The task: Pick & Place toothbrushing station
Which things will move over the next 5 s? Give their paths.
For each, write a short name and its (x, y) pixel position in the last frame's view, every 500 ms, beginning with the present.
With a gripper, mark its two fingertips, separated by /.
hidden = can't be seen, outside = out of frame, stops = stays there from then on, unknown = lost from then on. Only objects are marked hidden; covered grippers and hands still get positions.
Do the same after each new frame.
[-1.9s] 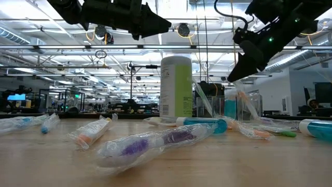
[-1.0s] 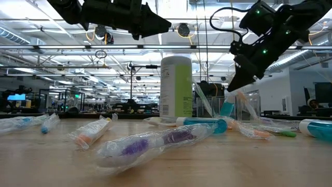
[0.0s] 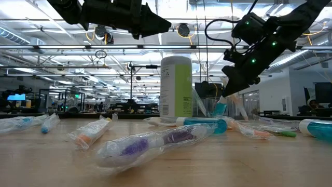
white and green wipes canister: (176, 88) (176, 88) (176, 88) (176, 88) (175, 89) (166, 90) (157, 91) stops
wrapped green toothbrush: (269, 130) (269, 130) (269, 130) (269, 130) (269, 130) (269, 130) (269, 130) (269, 130) (269, 129) (259, 120) (243, 106)
wrapped orange toothbrush: (246, 129) (246, 129) (246, 129) (246, 129) (246, 129) (246, 129) (246, 129) (246, 129) (247, 130) (251, 130) (255, 130)
robot's left gripper: (168, 29)/(170, 25) (168, 28)/(170, 25) (167, 33)/(169, 31) (160, 51)/(161, 51) (159, 48)/(162, 46) (138, 24)/(142, 23) (132, 29)/(135, 28) (129, 40)/(132, 39) (130, 41)/(133, 40) (132, 38)/(135, 36) (133, 36)/(136, 34)
robot's right gripper: (227, 97)/(227, 97) (221, 89)/(221, 89) (219, 82)/(219, 81) (224, 70)/(226, 73) (195, 59)/(197, 61) (181, 79)/(186, 80) (172, 84)/(175, 83) (221, 68)/(224, 73) (233, 109)/(237, 113) (239, 117)/(242, 120) (242, 133)/(244, 133)

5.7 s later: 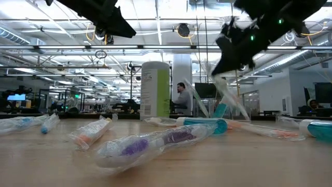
wrapped green toothbrush: (221, 86) (235, 76) (242, 95) (242, 99) (240, 98) stops
wrapped white and grey toothbrush: (16, 122) (16, 122) (16, 122) (16, 122) (16, 122) (16, 122) (16, 122) (17, 122) (23, 122) (44, 107) (117, 35)
wrapped blue and white toothbrush: (50, 123) (50, 123) (50, 123) (50, 123) (50, 123) (50, 123) (52, 123) (54, 124) (56, 124) (57, 125) (59, 125)
robot's left gripper: (133, 36)/(136, 34) (133, 36)/(135, 34) (132, 38)/(135, 36) (106, 68)/(107, 64) (58, 95)/(64, 92) (23, 116)/(32, 115) (19, 124)/(28, 123) (42, 118)/(49, 111) (31, 128)/(40, 124) (58, 114)/(59, 114) (129, 4)/(130, 3)
robot's right gripper: (214, 71)/(214, 71) (233, 61)/(233, 61) (238, 80)/(238, 80) (236, 81)/(241, 81) (228, 72)/(237, 72) (228, 58)/(236, 57) stops

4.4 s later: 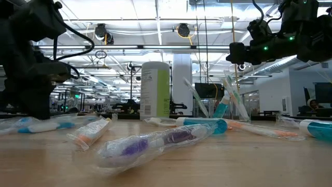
white and green wipes canister: (155, 91) (155, 91) (155, 91) (155, 91) (154, 91) (152, 91) (148, 91) stops
wrapped white and grey toothbrush: (29, 121) (106, 50) (160, 17) (197, 48) (202, 75) (199, 91) (197, 83) (203, 95) (209, 100) stops
robot's left gripper: (48, 124)/(49, 123) (121, 29)/(121, 29) (162, 4)/(162, 3) (203, 32)/(203, 32) (203, 66)/(203, 66) (201, 81)/(202, 81) (194, 72)/(194, 72) (188, 82)/(194, 84) (171, 78)/(170, 78) (136, 59)/(131, 56) (123, 62)/(118, 60)
robot's right gripper: (228, 58)/(236, 58) (228, 58)/(236, 58) (228, 58)/(236, 58) (227, 60)/(236, 60) (228, 62)/(237, 63) (229, 63)/(237, 63) (229, 65)/(237, 65) (228, 65)/(236, 65) (224, 63)/(231, 64) (204, 62)/(209, 64) (159, 51)/(166, 60)

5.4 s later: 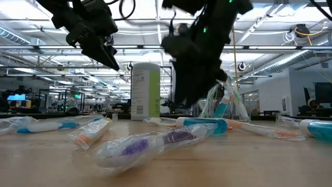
small blue mouthwash bottle: (202, 125) (205, 125) (206, 125) (208, 125) (213, 125) (196, 88) (209, 52) (212, 66) (215, 79) (217, 90) (216, 93)
robot's left gripper: (118, 69)/(112, 67) (118, 68)/(112, 66) (118, 68)/(112, 66) (118, 69)/(113, 66) (119, 68)/(114, 65) (121, 67)/(115, 64) (122, 66)/(116, 64) (123, 65)/(117, 63) (125, 63)/(120, 61) stops
robot's right gripper: (180, 101)/(190, 104) (184, 120)/(193, 122) (187, 106)/(195, 109) (187, 119)/(195, 120) (190, 121)/(194, 122) (175, 81)/(179, 83) (202, 45)/(207, 44) (208, 70)/(212, 70) (213, 80)/(217, 80) (214, 84)/(219, 84) (210, 87)/(216, 87)

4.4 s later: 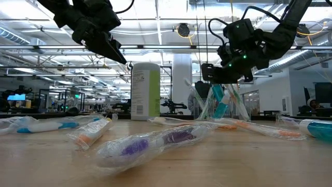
small blue mouthwash bottle: (217, 90) (217, 92) (216, 93) (216, 94) (216, 94) (216, 94) (216, 94) (215, 87) (219, 99) (220, 105) (220, 106)
wrapped green toothbrush: (239, 98) (241, 98) (242, 98) (240, 97) (240, 97) (242, 96) (244, 95) stops
robot's right gripper: (214, 83)/(218, 83) (211, 86)/(216, 86) (209, 86)/(216, 85) (201, 60)/(207, 60) (201, 73)/(207, 73) (207, 87)/(213, 87) (211, 89)/(214, 89) (210, 78)/(213, 78) (216, 90)/(220, 90) (216, 95)/(221, 94) (213, 90)/(221, 90)

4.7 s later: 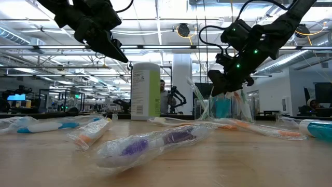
clear plastic organizer: (224, 109) (224, 109) (224, 109) (224, 109) (220, 109) (216, 109) (214, 109) stops
small blue mouthwash bottle: (226, 107) (226, 107) (226, 107) (226, 107) (222, 107) (218, 107) (216, 107) (215, 107) (210, 109) stops
small blue mouthwash bottle: (220, 106) (220, 106) (220, 106) (220, 106) (217, 106) (214, 106) (211, 106) (210, 106) (205, 106) stops
wrapped green toothbrush: (245, 97) (245, 97) (245, 97) (245, 97) (242, 97) (239, 97) (235, 97) (234, 97) (231, 97) stops
wrapped white and grey toothbrush: (211, 100) (211, 100) (211, 100) (212, 100) (208, 99) (206, 99) (204, 99) (203, 99) (200, 98) stops
wrapped orange toothbrush: (240, 99) (239, 99) (239, 99) (239, 99) (236, 99) (232, 99) (230, 99) (228, 99) (225, 99) stops
wrapped pale green toothbrush: (200, 98) (200, 98) (200, 98) (200, 98) (196, 98) (193, 98) (191, 98) stops
robot's right gripper: (214, 95)/(220, 94) (213, 79)/(220, 79) (228, 82)/(233, 81) (234, 89)/(236, 88) (231, 93)/(232, 92) (224, 91)/(225, 91) (221, 88)/(222, 88) (223, 94)/(224, 93) (219, 94)/(219, 94) (210, 90)/(210, 90) (208, 85)/(208, 85)

